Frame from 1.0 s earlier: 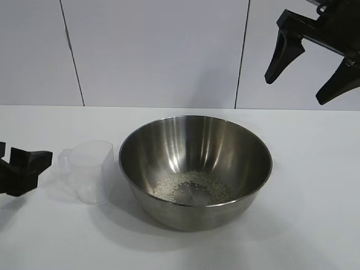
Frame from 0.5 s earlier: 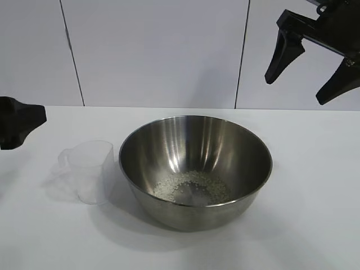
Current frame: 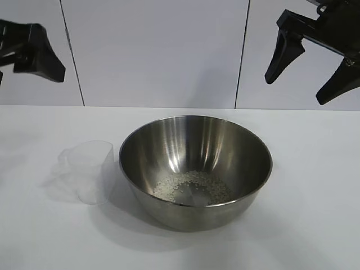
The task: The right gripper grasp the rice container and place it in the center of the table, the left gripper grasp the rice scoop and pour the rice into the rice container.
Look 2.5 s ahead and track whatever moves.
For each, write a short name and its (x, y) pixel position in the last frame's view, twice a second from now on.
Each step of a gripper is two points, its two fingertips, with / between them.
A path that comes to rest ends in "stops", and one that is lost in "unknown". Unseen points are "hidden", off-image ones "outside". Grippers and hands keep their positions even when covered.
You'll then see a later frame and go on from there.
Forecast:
robot's left gripper: (12, 82)/(49, 79) (42, 40)/(79, 26) (92, 77)/(126, 60) (99, 93)/(132, 78) stops
robot's right gripper: (280, 87)/(312, 100) (278, 85)/(310, 99) (271, 80)/(303, 96) (271, 80)/(302, 96) stops

